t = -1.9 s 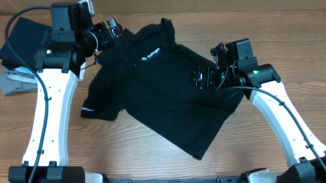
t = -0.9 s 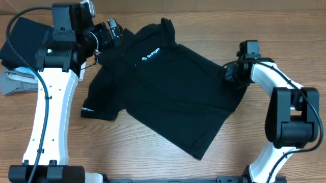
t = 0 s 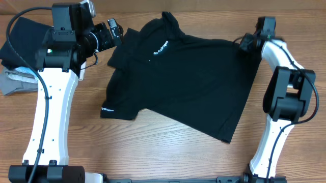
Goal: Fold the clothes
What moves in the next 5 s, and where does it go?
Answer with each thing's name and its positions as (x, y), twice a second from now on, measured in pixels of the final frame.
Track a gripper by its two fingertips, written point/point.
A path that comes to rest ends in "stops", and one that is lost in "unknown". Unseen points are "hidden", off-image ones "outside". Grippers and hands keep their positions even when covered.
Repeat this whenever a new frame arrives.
black polo shirt with white logo: (184, 78) (184, 78) (184, 78) (184, 78) (184, 78) (187, 78) (191, 78) (196, 79) stops
robot's left gripper: (96, 39)/(121, 29) (96, 39)/(121, 29) (96, 39)/(121, 29) (96, 39)/(121, 29) (96, 39)/(121, 29) (96, 39)/(121, 29) (96, 39)/(121, 29) (96, 39)/(121, 29) (100, 54)/(124, 44) (113, 88)/(135, 80) (116, 102)/(138, 95)
robot's right gripper: (247, 45)/(250, 47) (257, 17)/(271, 23) (221, 30)/(237, 35) (225, 111)/(237, 115) (220, 132)/(220, 132) (221, 135)/(221, 135) (247, 131)/(247, 131) (250, 125)/(258, 136) (259, 120)/(269, 133) (260, 127)/(269, 145) (254, 131)/(261, 149)

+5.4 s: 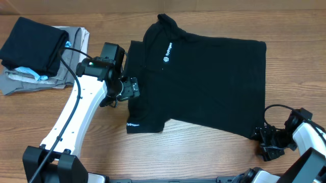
black polo shirt with white logo: (196, 79) (196, 79) (196, 79) (196, 79) (196, 79) (196, 79) (196, 79) (196, 79) (196, 79) (193, 85) (189, 91)
robot's left gripper: (112, 101)/(135, 94) (112, 100)/(135, 93) (111, 99)/(135, 92) (111, 100)/(135, 93) (112, 107)/(132, 101) (119, 127)/(135, 122) (122, 130)/(138, 126) (125, 127)/(140, 124) (131, 129)/(131, 129) (119, 139)/(119, 139) (116, 142)/(116, 142)
robot's right gripper: (251, 138)/(258, 155) (251, 133)/(257, 151) (253, 125)/(260, 143) (254, 129)/(256, 136) (254, 132)/(255, 134) (254, 132)/(255, 134) (254, 132)/(255, 134) (254, 132)/(255, 134) (254, 133)/(254, 134) (258, 138)/(258, 138) (262, 135)/(262, 135)

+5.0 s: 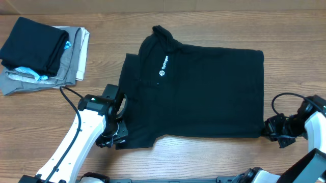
black polo shirt with white logo: (189, 91) (191, 85) (192, 79) (193, 77) stops
robot's left gripper: (116, 142)/(116, 142) (119, 116)/(119, 115) (124, 95)/(124, 95) (127, 88)/(127, 88) (129, 85)/(129, 85) (130, 82)/(130, 82) (123, 78)/(139, 72) (134, 89)/(134, 89) (134, 108)/(134, 108) (133, 107)/(133, 107) (131, 106)/(131, 106)
robot's right gripper: (262, 135)/(262, 135) (258, 118)/(258, 119) (258, 107)/(258, 107) (257, 102)/(257, 103) (257, 99)/(257, 99) (254, 97)/(259, 103) (252, 90)/(261, 100) (248, 98)/(250, 99) (226, 105)/(226, 105) (238, 103)/(243, 106) (257, 115)/(257, 115)

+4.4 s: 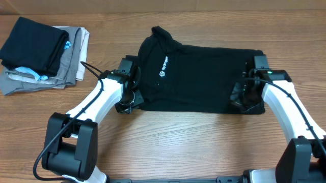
robot's left gripper: (134, 107)/(134, 107) (131, 106)/(131, 106) (130, 105)/(130, 105) (130, 101)/(131, 101) (125, 103)/(126, 102) (120, 109)/(120, 109) (123, 101)/(133, 99) (111, 100)/(122, 95) (110, 95)/(123, 92) (120, 96)/(125, 95) (119, 97)/(129, 95)
robot's right gripper: (234, 104)/(237, 105) (257, 112)/(259, 114) (257, 109)/(257, 109) (258, 109)/(258, 109) (258, 114)/(258, 114) (261, 117)/(261, 118) stops

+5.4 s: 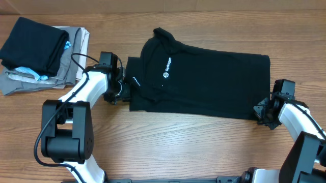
black polo shirt with white logo: (197, 80) (197, 80) (198, 81) (197, 83) (195, 86) stops
robot's left gripper: (122, 98)/(132, 96) (124, 100)/(135, 98) (130, 100)/(132, 100) (122, 102)/(122, 102) (117, 105)/(118, 105) (112, 83)/(119, 83) (91, 75)/(116, 68) stops
robot's right gripper: (260, 116)/(263, 119) (260, 116)/(263, 119) (259, 115)/(264, 120) (259, 115)/(264, 120) (260, 120)/(265, 126) (261, 95)/(273, 106) (207, 95)/(211, 95) (164, 118)/(174, 106) (161, 120)/(167, 109) (155, 118)/(162, 105) (152, 116)/(158, 103)

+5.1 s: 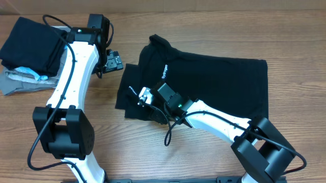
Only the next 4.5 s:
robot's right gripper: (151, 116)/(158, 102) (151, 114)/(157, 102) (150, 112)/(155, 102) (153, 106)/(153, 106) (158, 93)/(158, 93) (158, 89)/(158, 89) (159, 80)/(168, 73) (178, 90)/(179, 90) (180, 117)/(180, 117) (183, 113)/(183, 113)

